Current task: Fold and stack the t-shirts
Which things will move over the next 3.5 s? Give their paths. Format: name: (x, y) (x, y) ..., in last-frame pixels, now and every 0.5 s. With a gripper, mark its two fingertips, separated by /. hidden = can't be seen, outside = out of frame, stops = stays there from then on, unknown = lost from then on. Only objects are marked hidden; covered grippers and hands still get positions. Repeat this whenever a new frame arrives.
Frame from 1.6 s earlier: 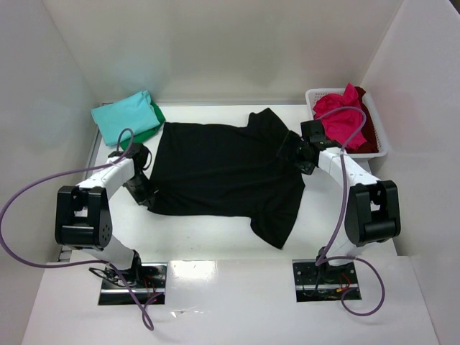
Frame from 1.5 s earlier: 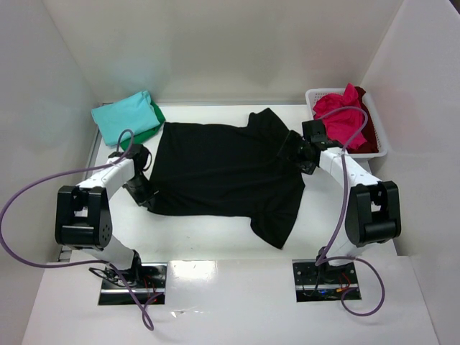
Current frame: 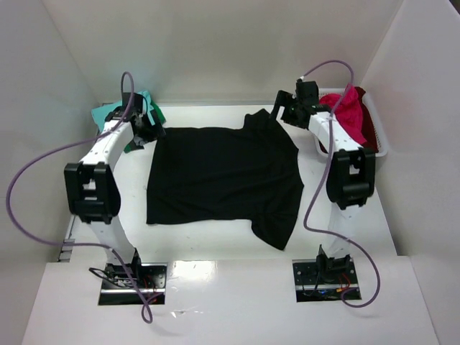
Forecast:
robot's left gripper: (144, 147)/(163, 138) (143, 137)/(159, 129) (148, 130)/(164, 123) (149, 132)/(164, 125) (150, 133)/(165, 126) (154, 131)/(169, 125) (157, 132)/(172, 126) (145, 133)/(159, 124)
robot's right gripper: (271, 116)/(291, 123) (268, 113)/(286, 115) (267, 114)/(284, 114) (266, 118)/(278, 117) (269, 119)/(270, 119) stops

